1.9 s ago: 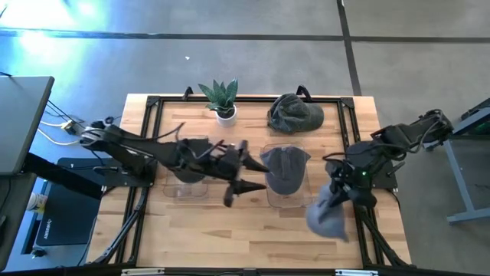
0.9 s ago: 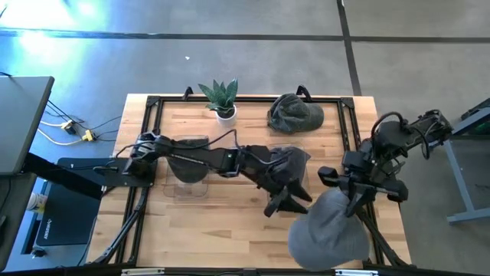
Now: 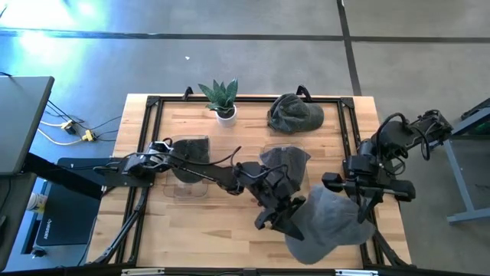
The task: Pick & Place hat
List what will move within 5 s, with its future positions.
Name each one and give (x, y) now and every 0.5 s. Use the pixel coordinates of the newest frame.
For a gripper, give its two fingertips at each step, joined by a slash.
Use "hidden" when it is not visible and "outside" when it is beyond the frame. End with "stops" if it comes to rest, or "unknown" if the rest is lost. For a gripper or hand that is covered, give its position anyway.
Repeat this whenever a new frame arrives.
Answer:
blue-gray baseball cap: (327, 223) (318, 228) (312, 228) (312, 223) (314, 216) (317, 202) (321, 192) (335, 204) (328, 209) (320, 212) (313, 206)
robot's left gripper: (312, 237)/(304, 242) (300, 249)/(300, 249) (293, 242)/(293, 242) (295, 236)/(295, 236) (298, 225)/(298, 225) (300, 214)/(300, 214) (304, 205)/(304, 205) (307, 192)/(304, 202) (305, 176)/(295, 192) (316, 190)/(305, 205) (316, 191)/(311, 204)
robot's right gripper: (360, 222)/(357, 221) (352, 225)/(338, 220) (356, 207)/(342, 197) (350, 224)/(333, 212) (359, 235)/(340, 221) (368, 235)/(348, 219) (354, 216)/(348, 210) (360, 208)/(360, 208) (360, 233)/(360, 233) (337, 213)/(337, 213) (325, 198)/(325, 198)

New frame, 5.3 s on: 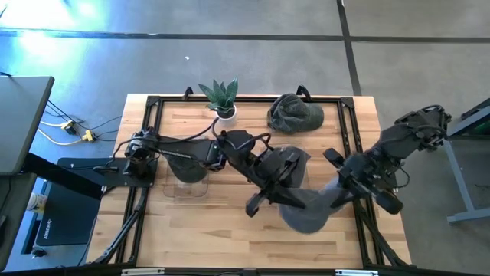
blue-gray baseball cap: (310, 208) (296, 222) (313, 217) (319, 219) (321, 221) (304, 227) (304, 226) (308, 225) (308, 223) (306, 212) (301, 194)
robot's left gripper: (307, 207)/(306, 208) (301, 209)/(301, 209) (298, 212)/(298, 212) (293, 227)/(283, 234) (296, 223)/(295, 224) (296, 215)/(296, 215) (294, 217)/(294, 217) (290, 221)/(289, 221) (288, 219)/(281, 224) (281, 222)/(280, 222) (284, 194)/(284, 194)
robot's right gripper: (333, 208)/(332, 206) (343, 228)/(326, 214) (353, 221)/(351, 219) (348, 212)/(348, 211) (350, 215)/(349, 214) (337, 227)/(328, 218) (342, 238)/(328, 228) (346, 228)/(344, 226) (337, 224)/(337, 224) (334, 221)/(333, 221) (313, 185)/(313, 184)

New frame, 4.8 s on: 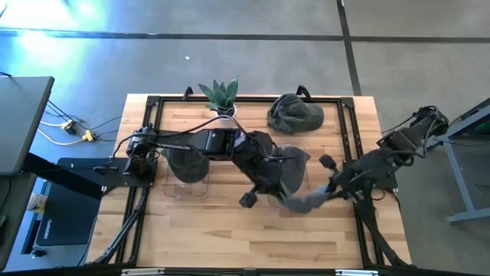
blue-gray baseball cap: (304, 201) (296, 184) (294, 183) (292, 181) (290, 182) (288, 182) stops
robot's left gripper: (285, 203)/(285, 203) (278, 190)/(278, 190) (281, 188)/(281, 188) (282, 175)/(282, 175) (277, 161)/(279, 166) (268, 172)/(269, 174) (269, 158)/(269, 158) (260, 183)/(260, 184) (266, 170)/(266, 170) (260, 164)/(260, 164) (265, 120)/(266, 120)
robot's right gripper: (321, 204)/(320, 203) (307, 184)/(307, 184) (307, 187)/(307, 186) (309, 178)/(308, 178) (307, 170)/(306, 162) (306, 164)/(306, 157) (307, 180)/(307, 177) (296, 159)/(296, 158) (311, 165)/(311, 165) (306, 157)/(306, 156) (299, 130)/(302, 126)

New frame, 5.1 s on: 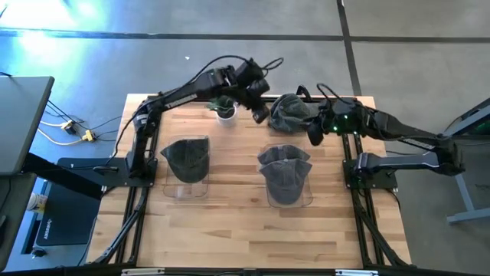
robot's left gripper: (268, 112)/(268, 112) (275, 103)/(275, 103) (271, 101)/(278, 103) (275, 104)/(284, 102) (280, 104)/(288, 101) (285, 109)/(291, 109) (284, 109)/(291, 110) (286, 107)/(293, 109) (293, 120)/(293, 121) (276, 103)/(277, 103) (274, 110)/(280, 112)
robot's right gripper: (298, 126)/(302, 122) (297, 119)/(303, 115) (298, 117)/(303, 111) (298, 119)/(304, 113) (298, 119)/(304, 113) (300, 119)/(305, 113) (306, 114)/(312, 108) (306, 115)/(311, 108) (307, 116)/(312, 109) (304, 115)/(310, 110) (302, 115)/(308, 109)

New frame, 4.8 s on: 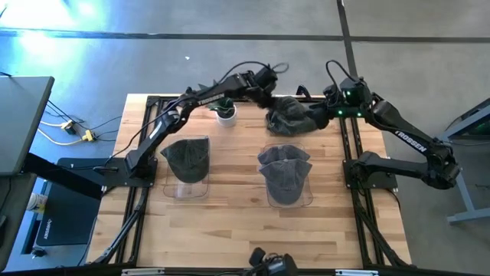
dark green baseball cap: (293, 117) (293, 117) (293, 117) (294, 118) (297, 120) (301, 123) (301, 123) (301, 124) (301, 124) (302, 115) (300, 113)
robot's left gripper: (272, 107)/(275, 108) (267, 106)/(273, 109) (250, 117)/(256, 122) (244, 120)/(249, 125) (237, 126)/(243, 132) (232, 126)/(239, 130) (245, 119)/(251, 124) (247, 126)/(253, 131) (248, 124)/(253, 129) (255, 103)/(260, 108) (267, 87)/(269, 96)
robot's right gripper: (303, 113)/(308, 108) (296, 114)/(301, 109) (289, 100)/(295, 94) (285, 106)/(291, 101) (292, 112)/(294, 109) (298, 108)/(298, 108) (297, 106)/(298, 103) (294, 114)/(293, 107) (296, 110)/(296, 109) (304, 98)/(304, 98) (309, 99)/(309, 99)

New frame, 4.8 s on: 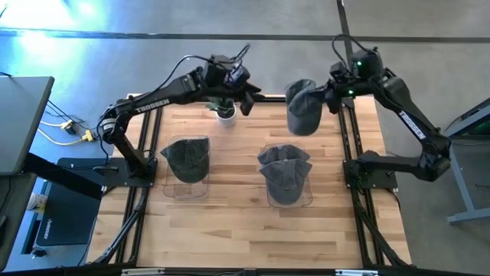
dark green baseball cap: (303, 107) (295, 122) (292, 126) (290, 127) (287, 128) (275, 123) (269, 121) (281, 129) (298, 138) (315, 148) (300, 145)
robot's left gripper: (260, 91)/(264, 97) (279, 87)/(280, 101) (288, 121)/(281, 131) (278, 127)/(278, 128) (268, 110)/(268, 111) (265, 98)/(265, 98) (266, 92)/(266, 92) (264, 86)/(264, 86) (262, 81)/(262, 81) (270, 97)/(263, 100) (283, 124)/(264, 129)
robot's right gripper: (308, 94)/(308, 94) (309, 107)/(309, 106) (305, 110)/(305, 109) (313, 117)/(313, 117) (318, 127)/(318, 127) (314, 119)/(308, 112) (295, 118)/(286, 100) (320, 137)/(301, 128) (308, 124)/(307, 123) (321, 120)/(320, 119) (313, 119)/(313, 119)

